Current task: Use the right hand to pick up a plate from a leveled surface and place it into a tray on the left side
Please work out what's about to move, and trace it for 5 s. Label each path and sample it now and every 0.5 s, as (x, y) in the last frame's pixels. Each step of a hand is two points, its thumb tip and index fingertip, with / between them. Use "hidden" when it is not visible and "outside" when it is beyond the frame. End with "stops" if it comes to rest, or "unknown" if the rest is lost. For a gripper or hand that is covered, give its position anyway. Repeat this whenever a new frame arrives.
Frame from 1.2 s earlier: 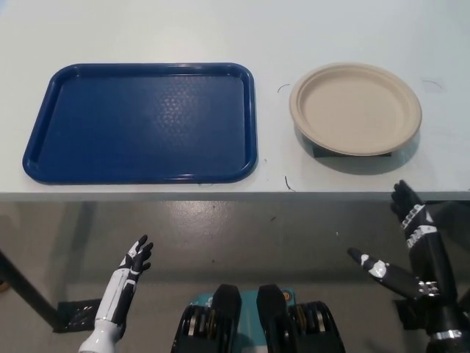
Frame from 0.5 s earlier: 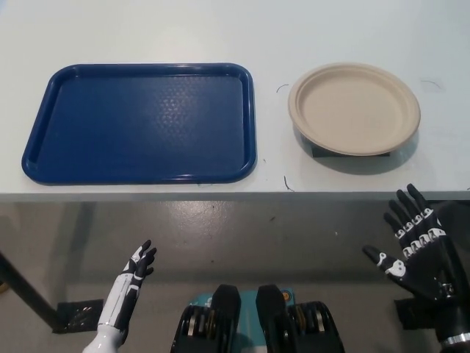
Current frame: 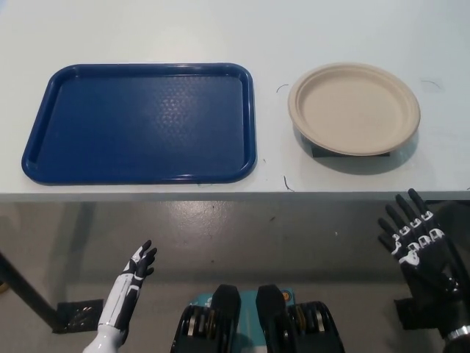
beige paper plate: (355, 110) (355, 110) (355, 110) (355, 110) (355, 110) (355, 110) (355, 109) (356, 105) (356, 106) (349, 77) (264, 41)
left robot hand: (145, 257)/(149, 240) (148, 259)/(153, 241) (155, 258)/(158, 238) (155, 258)/(157, 234) (155, 256)/(157, 232) (155, 255)/(156, 230) (155, 254)/(157, 229) (156, 253)/(157, 228) (156, 251)/(157, 226) (155, 249)/(156, 223) (156, 247)/(157, 221)
right robot hand: (380, 237)/(410, 189) (390, 212)/(401, 178) (395, 183)/(389, 163) (397, 177)/(386, 167) (391, 169)/(381, 162) (382, 156)/(374, 153) (370, 144)/(365, 148) (362, 128)/(360, 142) (381, 131)/(377, 140) (383, 108)/(382, 118) (308, 66)/(315, 73)

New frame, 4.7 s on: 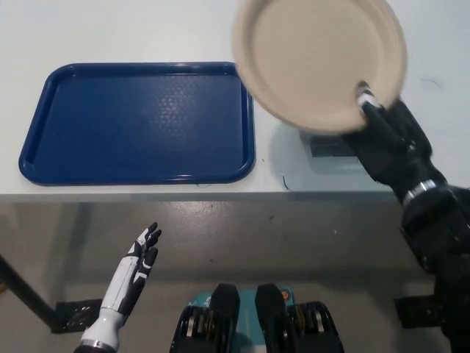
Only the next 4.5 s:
beige paper plate: (319, 55) (226, 32) (189, 76) (193, 70) (198, 80) (198, 88) stops
left robot hand: (155, 248)/(156, 223) (157, 246)/(159, 220) (159, 247)/(161, 222) (164, 251)/(166, 225) (166, 252)/(167, 228) (167, 253)/(168, 228) (181, 217)/(197, 199) (110, 175)/(161, 161) (100, 163)/(134, 126) (150, 184)/(126, 107)
right robot hand: (361, 83)/(364, 91) (273, 55)/(282, 61) (214, 87)/(222, 83) (194, 94)/(206, 86) (226, 114)/(235, 87) (304, 160)/(303, 126) (331, 152)/(313, 113) (395, 85)/(351, 80) (413, 84)/(387, 63) (383, 144)/(405, 67)

